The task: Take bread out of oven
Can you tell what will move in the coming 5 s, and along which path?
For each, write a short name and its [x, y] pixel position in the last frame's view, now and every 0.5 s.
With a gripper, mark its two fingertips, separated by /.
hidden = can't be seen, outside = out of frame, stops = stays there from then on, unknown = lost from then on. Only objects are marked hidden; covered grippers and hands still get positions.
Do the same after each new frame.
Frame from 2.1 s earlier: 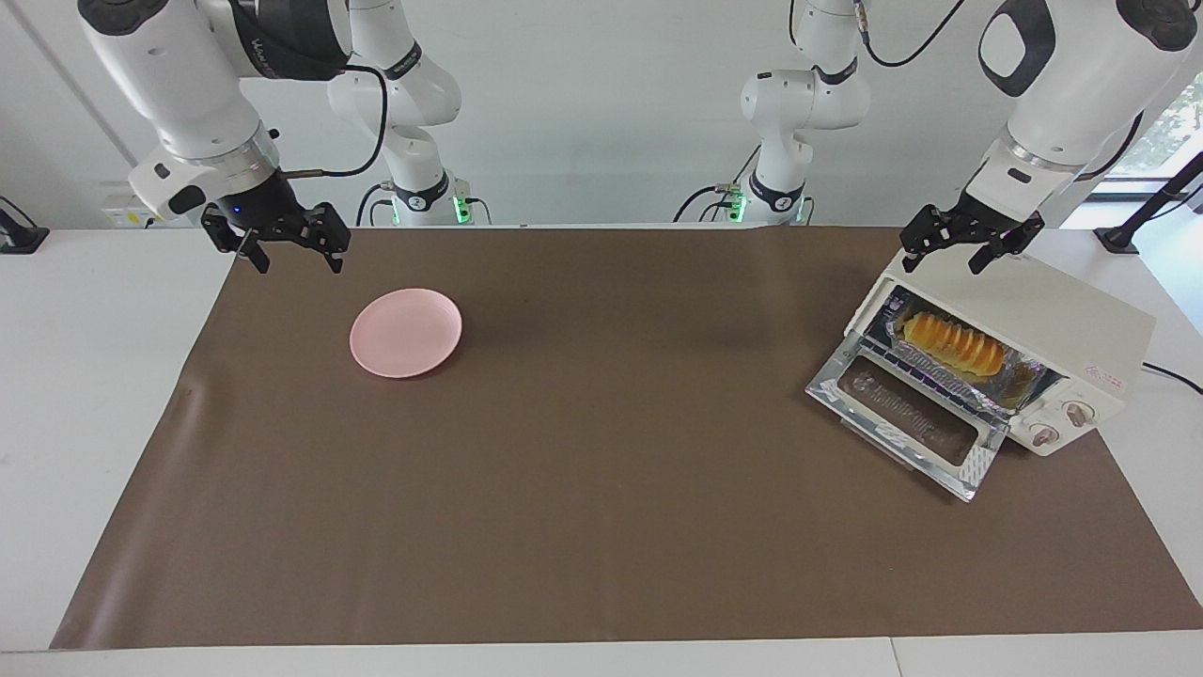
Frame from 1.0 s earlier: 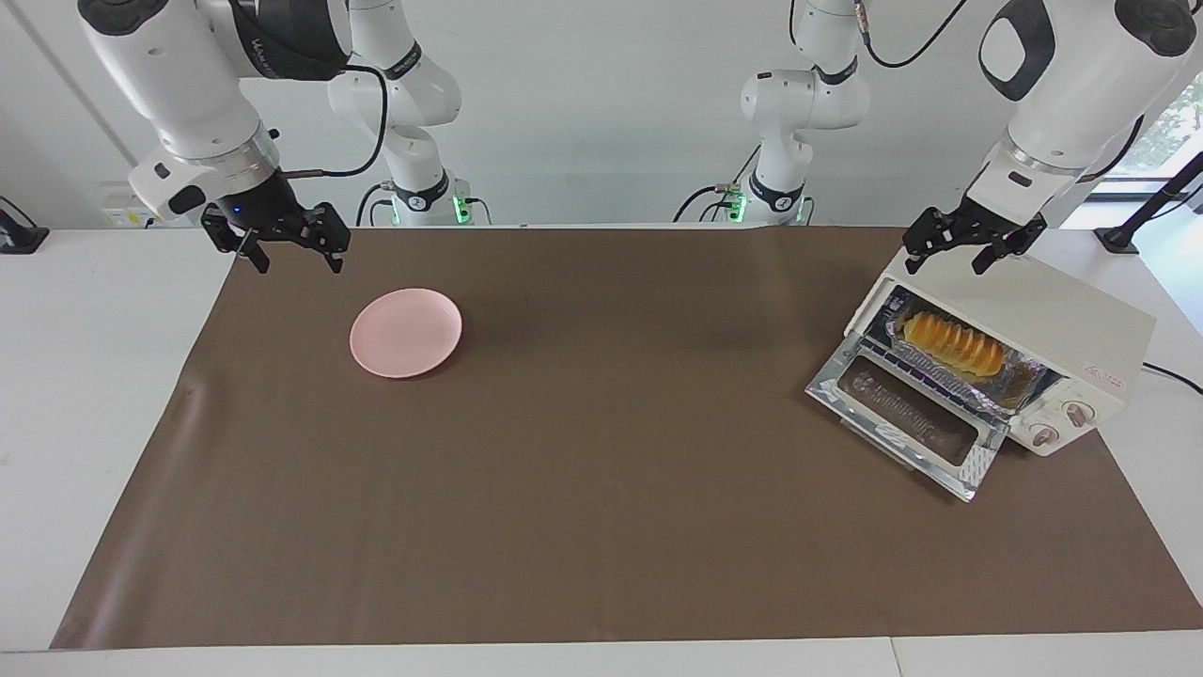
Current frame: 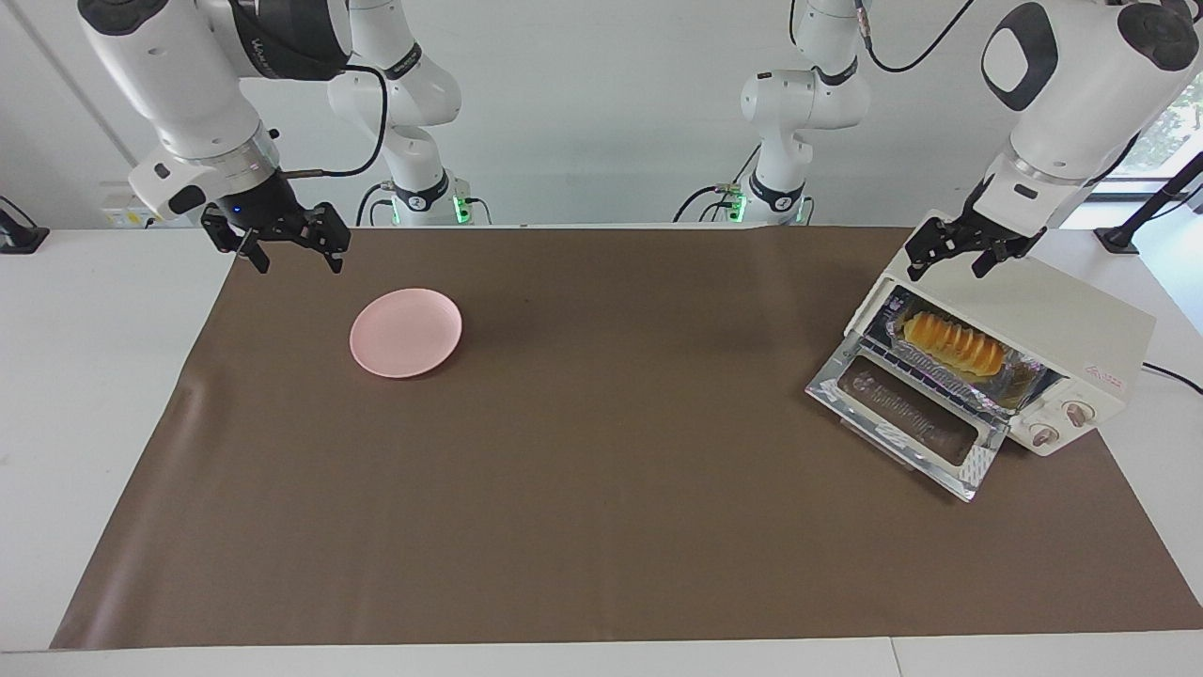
foil tray: [953, 355] [953, 355] [953, 355] [953, 355] [953, 355] [954, 356] [958, 359] [950, 368] [853, 386] [740, 381] [672, 380]
ridged golden bread: [953, 344] [953, 344] [953, 344] [953, 344] [953, 344] [953, 345] [955, 348] [946, 362] [849, 383] [737, 381] [673, 378]
robot's left gripper: [917, 275]/[978, 271] [887, 357]/[943, 338] [897, 394]/[947, 363] [909, 395]/[951, 358] [911, 393]/[947, 355] [904, 398]/[936, 362] [922, 380]/[927, 375] [916, 386]/[917, 385] [807, 400]/[808, 399] [680, 382]/[681, 382] [624, 371]/[625, 371]

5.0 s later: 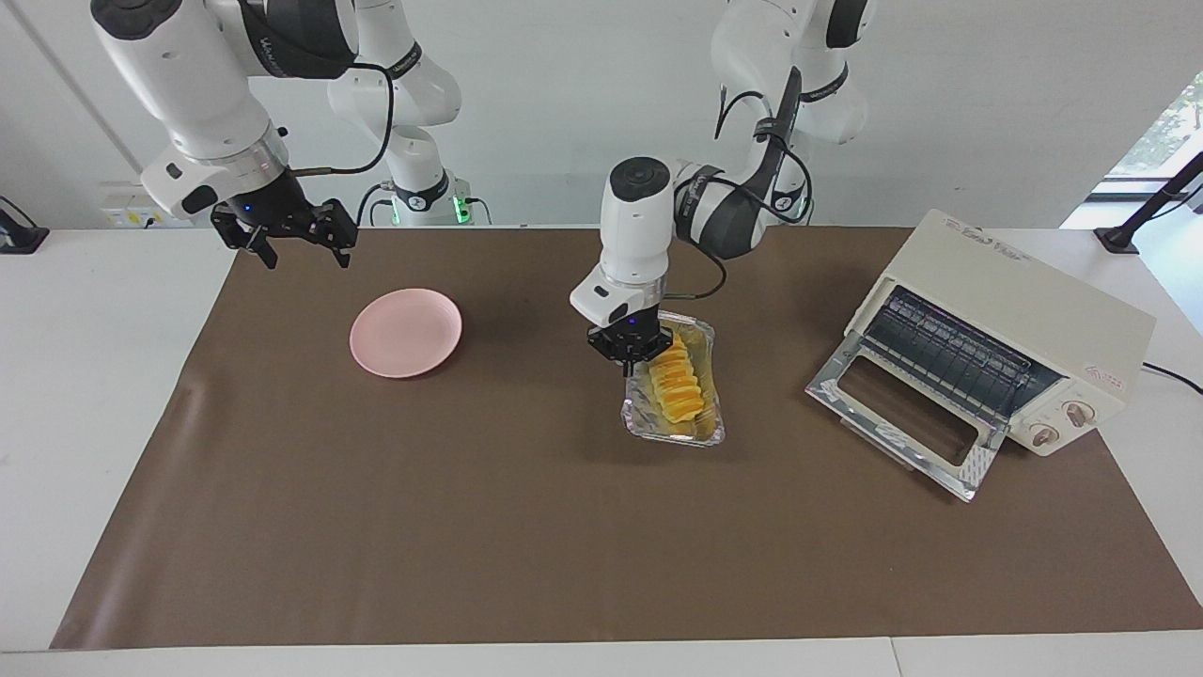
foil tray: [673, 380] [635, 370] [622, 371] [615, 374] stops
ridged golden bread: [675, 378] [641, 370] [629, 371] stops
robot's left gripper: [626, 372]/[627, 372] [595, 364]/[596, 364] [583, 366]/[584, 366] [565, 372]/[606, 371] [659, 362]/[720, 357] [840, 302]/[906, 303] [903, 286]/[963, 282] [915, 255]/[980, 256] [921, 250]/[986, 251] stops
robot's right gripper: [276, 263]/[343, 263] [279, 277]/[344, 276] [281, 277]/[346, 276] [282, 278]/[347, 277] [331, 288]/[397, 281] [487, 321]/[545, 317] [519, 330]/[572, 329] [546, 349]/[597, 351] [548, 362]/[592, 365] [551, 366]/[593, 368] [566, 369]/[579, 370]

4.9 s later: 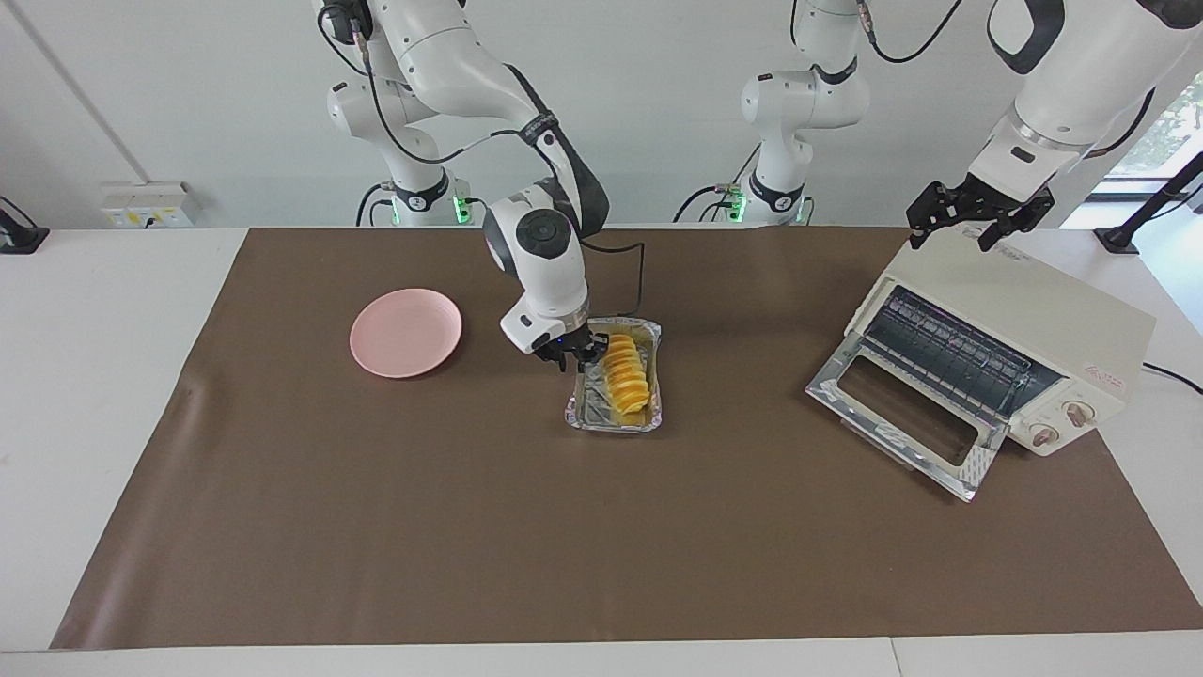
foil tray: [615, 374] [604, 378] [530, 398] [444, 412] [384, 417] [377, 421] stops
ridged golden bread: [626, 374] [614, 378] [541, 396] [457, 408] [402, 413] [395, 418] stops
robot's right gripper: [562, 369]/[583, 370] [570, 371]/[571, 371] [497, 395]/[499, 395] [409, 413]/[410, 412] [347, 416]/[348, 416] [346, 420]/[347, 419] [332, 423]/[360, 416] [370, 415]/[424, 401] [377, 424]/[429, 404] [371, 430]/[422, 409] [369, 432]/[417, 412]

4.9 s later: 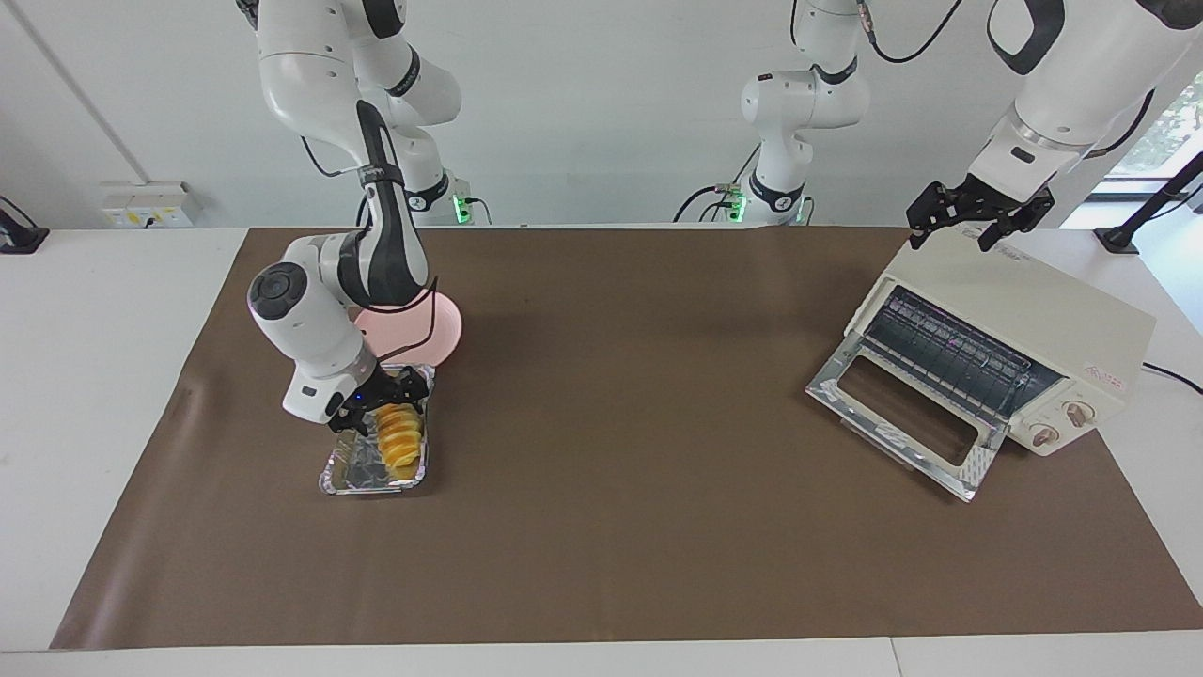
ridged golden bread: [397, 427] [396, 425] [392, 400] [378, 324] [384, 304] [402, 318] [414, 333] stops
robot's right gripper: [367, 432]/[417, 411] [384, 429]/[408, 420] [385, 401]/[393, 398] [375, 314]/[381, 313] [379, 299]/[385, 298] [399, 316]/[404, 315] [411, 330]/[416, 329] [393, 329]/[430, 321] [353, 303]/[410, 290] [290, 253]/[357, 242] [279, 252]/[347, 244]

